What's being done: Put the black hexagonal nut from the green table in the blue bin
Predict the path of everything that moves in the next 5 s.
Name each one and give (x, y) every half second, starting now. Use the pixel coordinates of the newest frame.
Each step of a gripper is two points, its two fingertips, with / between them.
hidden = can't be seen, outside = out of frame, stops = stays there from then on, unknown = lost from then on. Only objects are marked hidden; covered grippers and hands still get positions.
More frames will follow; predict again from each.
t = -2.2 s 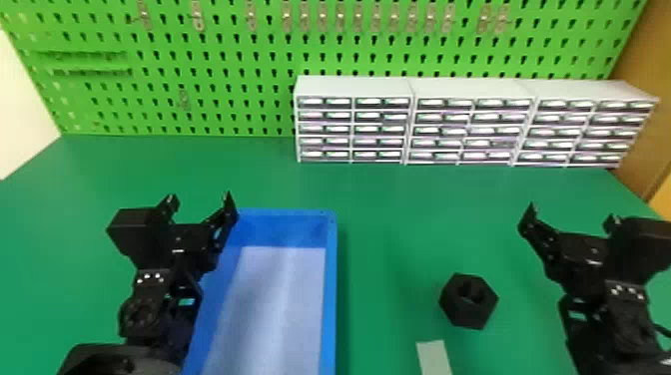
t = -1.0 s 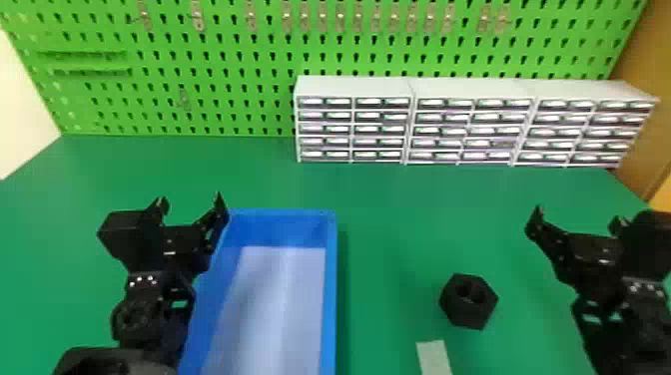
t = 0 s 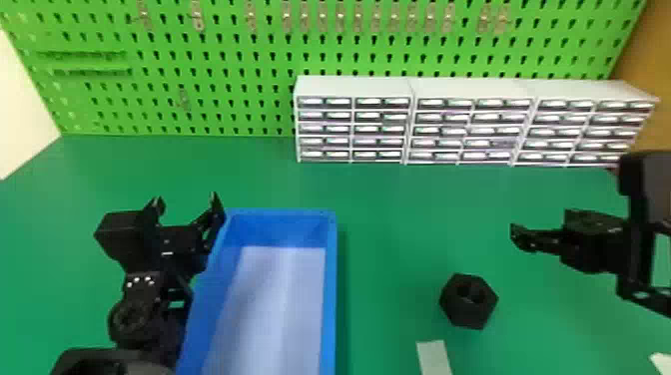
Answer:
robot's right gripper: (511, 226)/(561, 214) (507, 252)/(552, 236) (500, 273)/(541, 255) (498, 285)/(537, 264) (494, 292)/(531, 269) (488, 292)/(524, 269) (475, 294)/(510, 271) (464, 290)/(498, 267) (455, 299)/(487, 275) (450, 307)/(481, 282) (442, 312)/(473, 287)

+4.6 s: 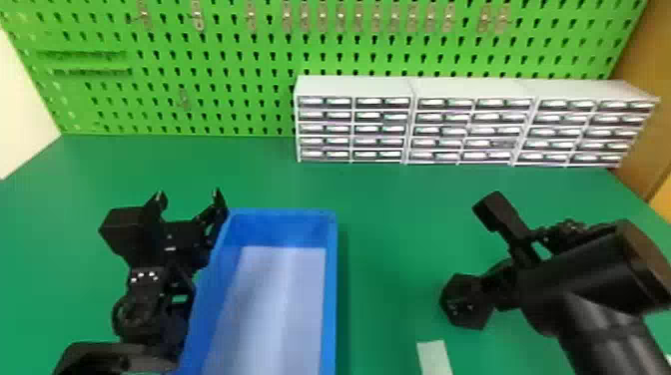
black hexagonal nut: (469, 301) (469, 301) (469, 301) (474, 303) (468, 306) (462, 302) (462, 293) (468, 263) (474, 233) (481, 202) (486, 181)
robot's right gripper: (449, 308)/(480, 284) (440, 312)/(471, 288) (435, 318)/(465, 293) (437, 328)/(466, 304) (436, 336)/(454, 321) (437, 326)/(446, 317) (443, 312)/(450, 304) (449, 285)/(456, 279) (447, 246)/(455, 242) (454, 199)/(462, 196) (461, 179)/(471, 176)

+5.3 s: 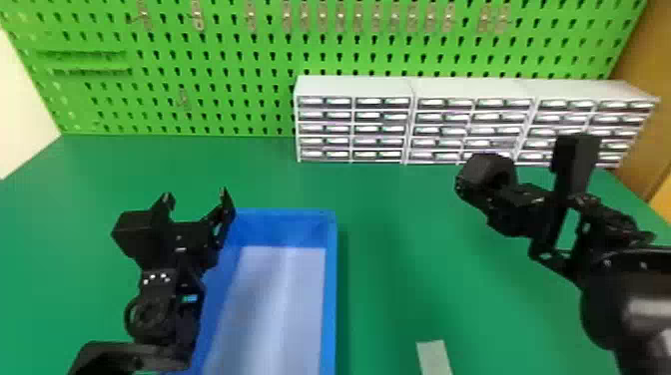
black hexagonal nut: (486, 180) (445, 189) (389, 195) (350, 204) (321, 222) (302, 235) (296, 246) (291, 272) (283, 293) (273, 293) (272, 292)
robot's left gripper: (179, 193)/(228, 190) (171, 192)/(220, 187) (163, 191)/(213, 186) (154, 188)/(204, 182) (149, 186)/(200, 180) (147, 185)/(198, 179) (147, 182)/(198, 176) (147, 180)/(198, 174) (148, 180)/(199, 174) (152, 181)/(203, 176) (156, 182)/(206, 177)
robot's right gripper: (457, 180)/(467, 177) (416, 190)/(426, 187) (360, 200)/(369, 196) (322, 214)/(331, 208) (293, 236)/(301, 228) (274, 252)/(282, 244) (270, 270)/(278, 261) (270, 283)/(289, 254) (287, 276)/(315, 239) (331, 224)/(361, 196) (374, 179)/(411, 159)

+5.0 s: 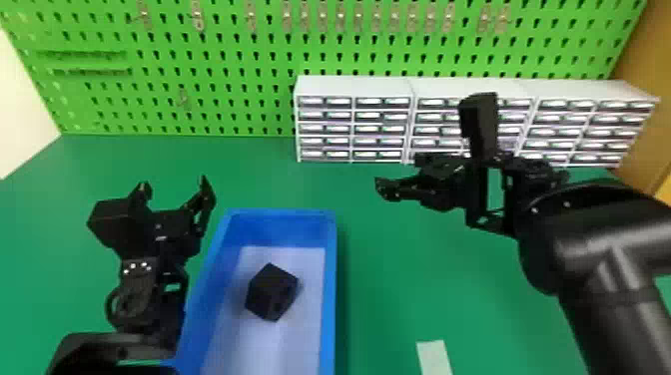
robot's left gripper: (156, 182)/(206, 177) (163, 183)/(212, 179) (169, 185)/(217, 181) (178, 195)/(226, 192) (187, 202)/(234, 199) (189, 198)/(236, 197) stops
robot's right gripper: (374, 179)/(411, 159) (400, 151)/(444, 139) (439, 162)/(487, 160) (455, 192)/(504, 193) (455, 199)/(504, 200) stops

